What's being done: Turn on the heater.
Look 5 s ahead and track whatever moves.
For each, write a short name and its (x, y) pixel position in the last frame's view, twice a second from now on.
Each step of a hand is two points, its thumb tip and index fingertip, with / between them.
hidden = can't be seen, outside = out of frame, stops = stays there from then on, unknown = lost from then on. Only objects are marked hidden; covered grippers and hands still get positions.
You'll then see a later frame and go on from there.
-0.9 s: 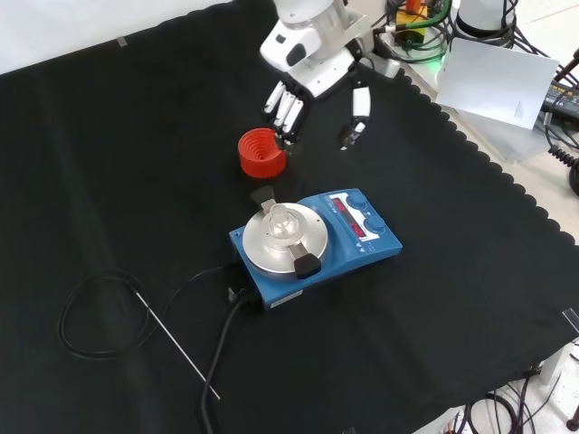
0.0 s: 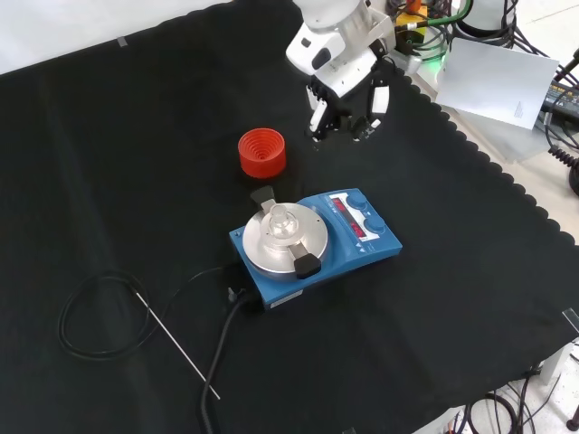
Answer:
white and black robot hand: (356, 139)/(317, 147) (375, 154)/(332, 172) (395, 166)/(351, 190) (407, 172)/(364, 200) (412, 176)/(369, 206) (413, 181)/(372, 213) (412, 185)/(372, 219) stops

